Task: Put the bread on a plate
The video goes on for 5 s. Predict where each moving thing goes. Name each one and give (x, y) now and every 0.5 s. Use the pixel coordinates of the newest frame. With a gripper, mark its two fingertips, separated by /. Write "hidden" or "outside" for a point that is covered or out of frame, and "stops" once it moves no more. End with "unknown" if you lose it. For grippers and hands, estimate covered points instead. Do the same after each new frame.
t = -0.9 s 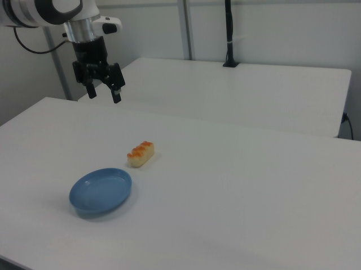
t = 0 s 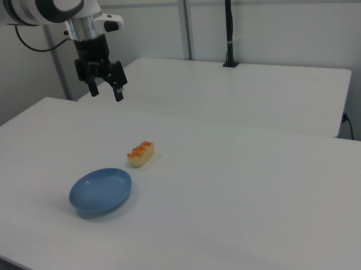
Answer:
golden bread loaf: (141, 154) (141, 154) (141, 154) (141, 154) (141, 154) (141, 154) (141, 154) (140, 152) (135, 143) (123, 156) (107, 180)
gripper: (121, 100)/(98, 96) (128, 102)/(106, 98) (139, 115)/(118, 110) (142, 123)/(122, 118) (145, 131)/(125, 126) (147, 145)/(128, 139) (151, 152)/(135, 148) (150, 155)/(138, 152) (148, 141)/(137, 138) (124, 157)/(111, 154) (109, 184)/(96, 181)

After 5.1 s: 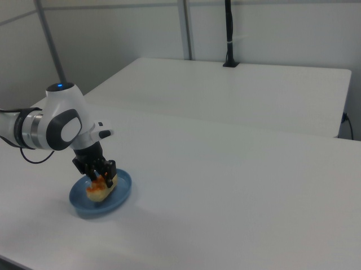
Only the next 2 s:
gripper: (111, 186)/(97, 183) (114, 187)/(100, 183) (117, 167)/(96, 161) (119, 121)/(97, 116) (120, 103)/(96, 99)

